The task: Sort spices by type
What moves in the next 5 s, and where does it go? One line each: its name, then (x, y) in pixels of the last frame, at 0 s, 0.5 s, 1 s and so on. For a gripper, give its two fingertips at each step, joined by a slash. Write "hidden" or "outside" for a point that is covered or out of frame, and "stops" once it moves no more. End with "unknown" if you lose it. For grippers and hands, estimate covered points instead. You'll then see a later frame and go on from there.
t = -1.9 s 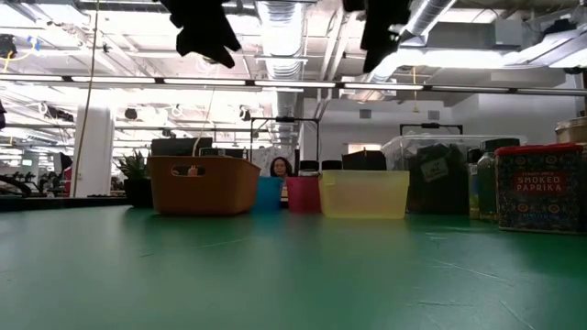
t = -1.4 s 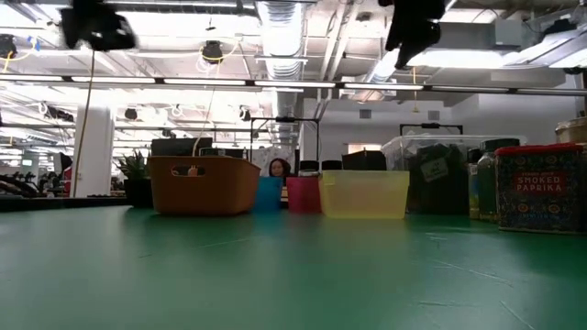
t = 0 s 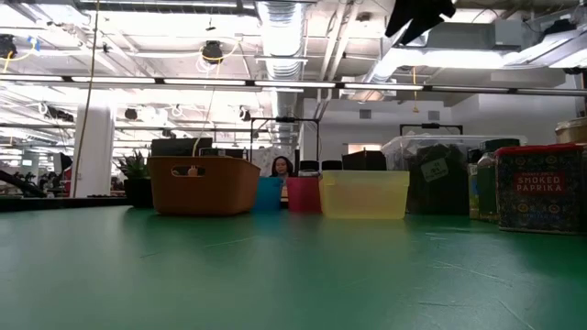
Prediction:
red-lidded smoked paprika tin: hidden hidden hidden (83, 122) (172, 124) (262, 127) (351, 129) (349, 179) (345, 190) stops
robot's left gripper: outside outside outside (91, 127)/(63, 108) (251, 126)/(250, 112) (311, 123)/(318, 112) (347, 139)/(355, 130) (343, 172)/(349, 170) (346, 160)/(354, 157) (313, 129)/(324, 121) (328, 90)/(337, 79)
robot's right gripper: (387, 36)/(403, 43) (382, 32)/(399, 41) (381, 32)/(399, 41) (397, 43)/(412, 52) (434, 58)/(448, 64) (452, 55)/(471, 65) (437, 66)/(459, 77) (425, 60)/(449, 75) (427, 61)/(450, 75) (444, 46)/(463, 64) (490, 11)/(471, 52)

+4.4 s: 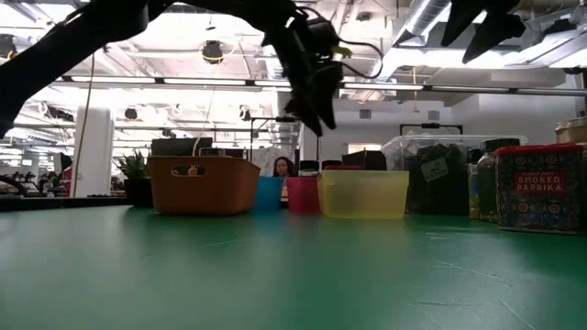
red-lidded smoked paprika tin: (543, 188) (543, 188) (543, 188) (543, 188) (543, 188) (543, 188) (517, 176) (436, 137) (378, 130) (351, 159) (349, 187)
robot's left gripper: (320, 134)/(331, 127) (324, 91)/(333, 81) (289, 83)/(302, 71) (225, 48)/(238, 35) (210, 42)/(219, 30) (211, 41)/(219, 30) (210, 41)/(219, 31) (209, 42)/(220, 31) (208, 43)/(220, 31) (207, 44)/(219, 32) (202, 48)/(214, 36)
robot's right gripper: (442, 48)/(463, 65) (475, 24)/(467, 58) (520, 29)/(487, 67) (503, 117)/(492, 132) (502, 140)/(511, 147) (519, 163)/(518, 169) (515, 178)/(511, 183) (402, 113)/(408, 127) (367, 109)/(374, 119) (343, 144)/(345, 146) (344, 164)/(341, 164)

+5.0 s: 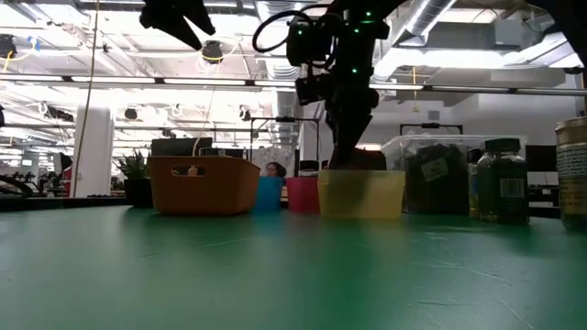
glass jar of green herbs: (503, 182) (503, 182) (503, 182) (503, 182) (503, 182) (503, 182) (494, 182) (491, 182) (456, 148) (422, 114) (388, 81)
robot's left gripper: (202, 48)/(214, 36) (199, 50)/(210, 39) (201, 52)/(211, 42) (208, 71)/(213, 54) (224, 86)/(226, 70) (224, 86)/(228, 71) (221, 85)/(221, 66) (216, 86)/(216, 67) (216, 87)/(216, 67) (225, 80)/(223, 57) (284, 58)/(277, 23)
robot's right gripper: (344, 164)/(341, 164) (347, 155)/(348, 155) (359, 103)/(367, 110) (418, 101)/(431, 111) (476, 95)/(499, 100) (495, 123)/(531, 126) (487, 156)/(527, 158) (472, 170)/(512, 172) (460, 179)/(494, 181) (455, 145)/(471, 153) (391, 71)/(392, 88)

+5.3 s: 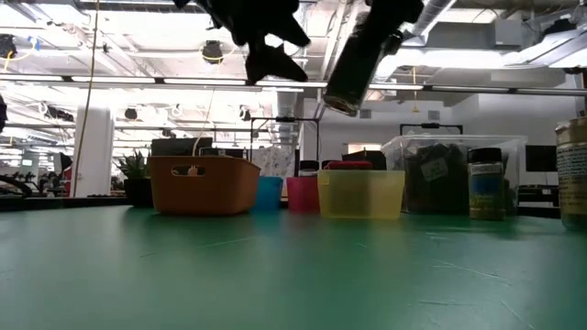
glass jar of green herbs: (356, 71) (338, 57) (329, 50) (324, 50) (305, 53) (276, 57) (247, 60) (245, 46) (250, 51) (265, 66) (263, 64)
robot's left gripper: (305, 79)/(306, 47) (317, 72)/(316, 36) (326, 67)/(324, 36) (320, 70)/(319, 51) (292, 85)/(291, 69) (245, 98)/(247, 85) (240, 86)/(242, 70) (251, 64)/(253, 44) (251, 64)/(255, 42) (234, 70)/(238, 44) (251, 83)/(257, 56)
robot's right gripper: (362, 60)/(360, 77) (346, 43)/(343, 62) (338, 36)/(336, 56) (329, 32)/(330, 55) (363, 36)/(365, 67) (322, 43)/(330, 71) (254, 31)/(270, 62) (233, 6)/(248, 43) (239, 22)/(249, 44) (245, 34)/(255, 55) (242, 26)/(252, 48)

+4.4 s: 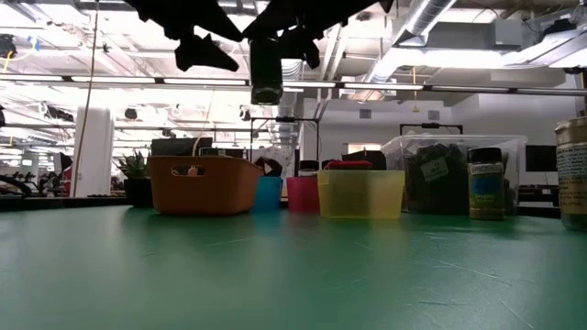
glass jar of green herbs: (266, 66) (263, 64) (260, 62) (256, 66) (252, 70) (248, 73) (225, 115) (205, 153) (196, 170) (194, 174) (194, 175)
robot's left gripper: (238, 67)/(242, 41) (247, 85)/(253, 59) (260, 74)/(266, 46) (260, 74)/(264, 48) (259, 70)/(260, 53) (248, 86)/(250, 73) (221, 126)/(224, 120) (205, 157)/(211, 154) (198, 173)/(205, 172) (195, 168)/(206, 164) (199, 135)/(211, 130)
robot's right gripper: (247, 37)/(256, 57) (241, 24)/(251, 46) (241, 30)/(251, 52) (240, 26)/(249, 49) (239, 25)/(248, 48) (248, 21)/(262, 56) (266, 31)/(282, 66) (265, 32)/(283, 65) (267, 35)/(285, 68) (273, 43)/(290, 75) (282, 52)/(298, 81)

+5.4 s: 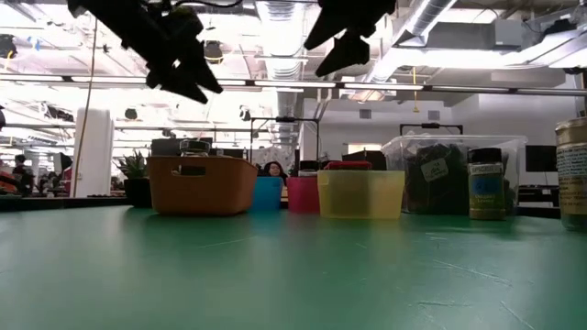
blue-labelled spice bottle with black cap: (486, 184) (486, 184) (486, 184) (486, 184) (486, 184) (486, 184) (486, 184) (486, 184) (486, 184) (480, 172) (384, 107)
robot's left gripper: (209, 100)/(222, 91) (211, 97)/(224, 88) (211, 97)/(224, 88) (211, 97)/(224, 88) (213, 96)/(230, 84) (210, 103)/(228, 90) (244, 77)/(255, 52) (262, 57)/(273, 33) (260, 44)/(273, 20) (256, 50)/(271, 28) (255, 52)/(270, 31)
robot's right gripper: (306, 50)/(318, 76) (322, 42)/(329, 60) (323, 41)/(327, 58) (323, 39)/(329, 59) (382, 45)/(381, 67) (434, 62)/(447, 76) (469, 83)/(493, 95) (474, 138)/(497, 140) (476, 166)/(495, 168) (472, 152)/(482, 158) (383, 90)/(393, 99)

